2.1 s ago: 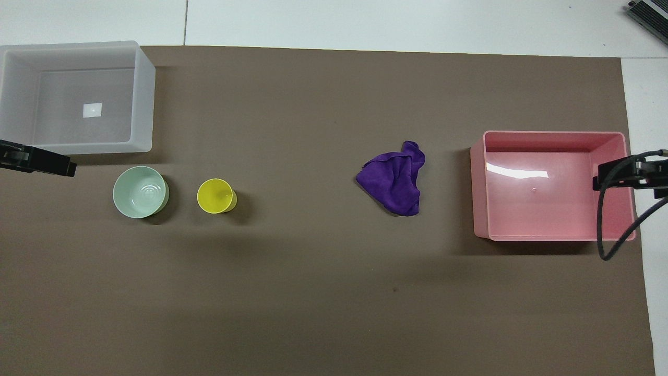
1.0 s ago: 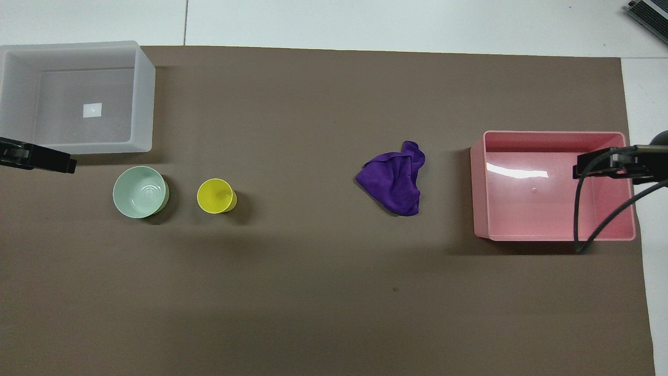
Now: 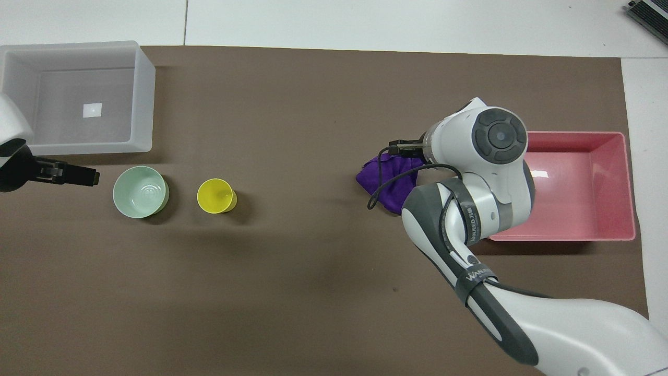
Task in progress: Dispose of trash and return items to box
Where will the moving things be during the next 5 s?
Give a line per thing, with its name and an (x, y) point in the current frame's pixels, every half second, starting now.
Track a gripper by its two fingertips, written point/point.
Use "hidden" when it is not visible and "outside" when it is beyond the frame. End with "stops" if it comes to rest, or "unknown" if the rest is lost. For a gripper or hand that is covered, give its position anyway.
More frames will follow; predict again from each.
pale green bowl: (141, 192) (141, 192) (141, 192) (141, 193) (141, 203) (123, 187) (105, 154) (87, 108) (82, 78) (96, 76) (101, 83)
purple cloth: (392, 180) (393, 180) (396, 177) (416, 172) (500, 163) (559, 168) (542, 177) (524, 188) stops
robot's left gripper: (101, 182)/(53, 175) (122, 193)/(79, 189) (129, 196)/(90, 193) (132, 199)/(105, 198) (119, 200)/(117, 200) (94, 181)/(93, 181) (65, 125)/(64, 125) (48, 79)/(47, 79) (60, 71)/(59, 71) (73, 80)/(72, 80) (84, 84)/(70, 86)
robot's right gripper: (433, 161)/(397, 160) (423, 171)/(393, 172) (405, 173)/(402, 174) (423, 165)/(419, 165) (517, 154)/(513, 154) (582, 159)/(578, 159) (546, 175)/(542, 175) (546, 177)/(528, 177) (552, 170)/(511, 166) (563, 175)/(517, 168) (608, 180)/(553, 173)

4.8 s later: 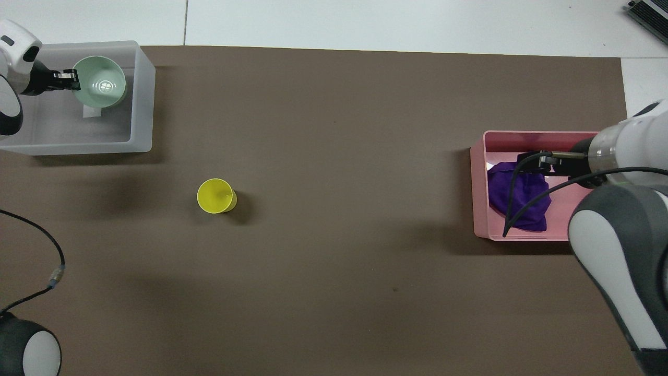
yellow cup: (217, 196) (217, 196) (217, 196) (217, 196) (217, 196) (216, 195) (189, 161) (111, 106) (95, 93) (91, 84) (95, 87)
robot's left gripper: (79, 85)/(74, 86) (86, 72)/(50, 73) (93, 91)/(50, 89) (150, 154)/(109, 148) (212, 190)/(174, 186) (206, 196)/(194, 194) (171, 157)/(170, 157) (86, 102)/(85, 102) (67, 77)/(66, 77) (63, 80)/(62, 80) (76, 89)/(75, 90)
robot's right gripper: (595, 177)/(543, 169) (623, 184)/(565, 179) (628, 184)/(571, 179) (638, 181)/(580, 180) (637, 182)/(579, 181) (635, 183)/(577, 182) stops

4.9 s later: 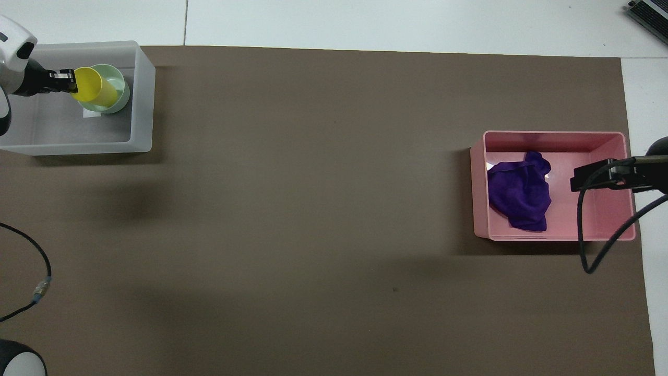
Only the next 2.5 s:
robot's left gripper: (75, 87)/(74, 88) (85, 82)/(58, 83) (87, 71)/(42, 64) (80, 112)/(28, 97) (60, 143)/(4, 128) (58, 153)/(0, 142)

